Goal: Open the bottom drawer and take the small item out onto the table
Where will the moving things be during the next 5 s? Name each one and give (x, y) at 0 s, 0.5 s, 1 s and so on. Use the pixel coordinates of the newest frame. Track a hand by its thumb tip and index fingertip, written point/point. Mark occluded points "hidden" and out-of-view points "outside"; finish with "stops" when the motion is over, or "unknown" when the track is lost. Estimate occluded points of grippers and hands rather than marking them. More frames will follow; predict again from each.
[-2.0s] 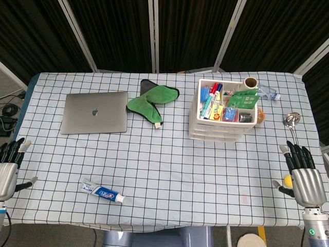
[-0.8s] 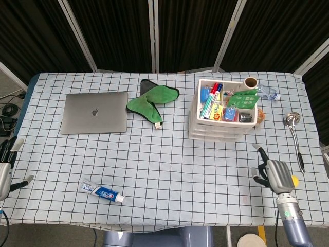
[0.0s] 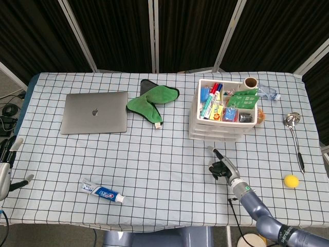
white plastic drawer organizer: (222, 111) (222, 111) (222, 111) (222, 110) (221, 110) (216, 112) (207, 116) stops
clear plastic drawer: (214, 126) (214, 126) (214, 126) (214, 126) (212, 126) (208, 128) (198, 139) (198, 139) (198, 139) (198, 139) (196, 149)
left robot hand: (32, 175)/(22, 139) (35, 177)/(26, 140) (36, 178)/(28, 141) (39, 178)/(31, 142) (41, 179)/(34, 142) (42, 179)/(35, 143) (41, 179)/(34, 143) stops
right robot hand: (210, 162)/(209, 147) (206, 158)/(205, 144) (207, 154)/(207, 142) (208, 150)/(209, 138) (206, 149)/(206, 138) (201, 150)/(198, 140) (191, 165)/(184, 155) (187, 173)/(182, 158) (195, 174)/(194, 151) (203, 169)/(205, 148) (202, 171)/(199, 158)

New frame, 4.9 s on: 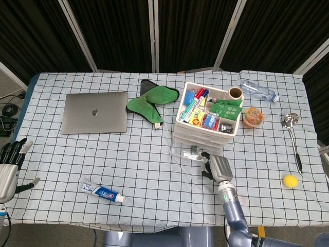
white plastic drawer organizer: (207, 116) (206, 117) (204, 121) (204, 122) stops
clear plastic drawer: (197, 147) (194, 157) (193, 162) (192, 164) stops
small gray-green cube: (195, 150) (192, 162) (191, 168) (190, 170) (189, 170) stops
left robot hand: (39, 179)/(31, 142) (39, 179)/(32, 142) (40, 179)/(32, 142) (39, 179)/(32, 142) (35, 178)/(26, 140) (33, 177)/(23, 140) (31, 175)/(19, 138) (28, 172)/(13, 135) (27, 170)/(12, 133) (29, 170)/(16, 133) (31, 170)/(18, 134)
right robot hand: (202, 169)/(199, 156) (200, 180)/(197, 165) (200, 185)/(196, 170) (199, 187)/(195, 173) (197, 189)/(194, 173) (194, 189)/(188, 174) (191, 186)/(183, 169) (192, 177)/(179, 164) (193, 175)/(179, 164) (192, 175)/(180, 168) (191, 175)/(180, 170)

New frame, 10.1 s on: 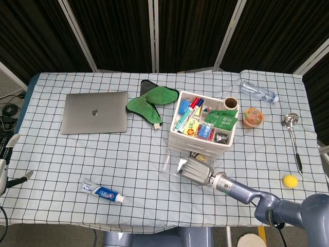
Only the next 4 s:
left robot hand: (32, 172)/(19, 135) (32, 172)/(19, 135) (32, 172)/(19, 135) (33, 173)/(20, 136) (33, 176)/(18, 138) (31, 178)/(15, 139) stops
right robot hand: (188, 175)/(182, 172) (187, 176)/(181, 173) (187, 175)/(181, 173) (189, 174)/(183, 171) (199, 172)/(193, 169) (223, 171)/(216, 168) (240, 171)/(232, 165) (256, 168)/(246, 157) (270, 161)/(271, 151)

